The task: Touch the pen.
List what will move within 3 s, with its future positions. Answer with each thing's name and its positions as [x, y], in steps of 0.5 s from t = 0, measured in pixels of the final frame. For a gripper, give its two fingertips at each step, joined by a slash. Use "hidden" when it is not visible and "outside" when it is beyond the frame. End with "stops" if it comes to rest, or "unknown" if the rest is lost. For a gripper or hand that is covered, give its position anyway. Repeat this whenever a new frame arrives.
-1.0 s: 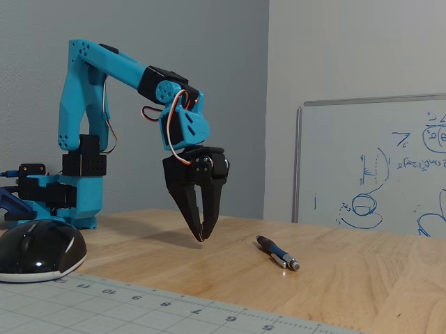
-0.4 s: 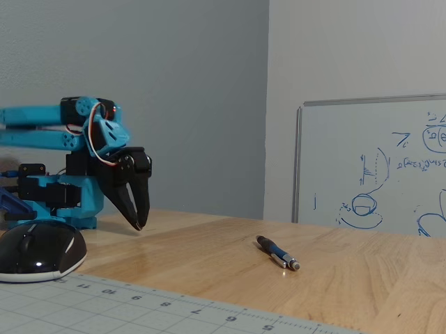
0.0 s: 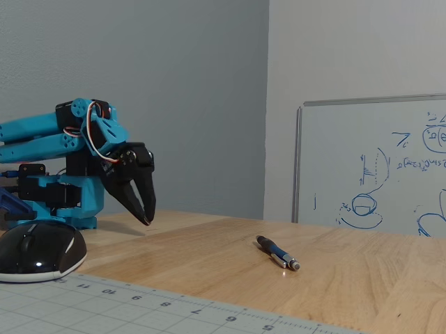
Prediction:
gripper: [151, 224]/[151, 224] [194, 196]/[194, 196] [257, 201]/[257, 201] [277, 226]/[277, 226] [277, 228]/[277, 228] [272, 238]/[272, 238] [271, 239]/[271, 239]

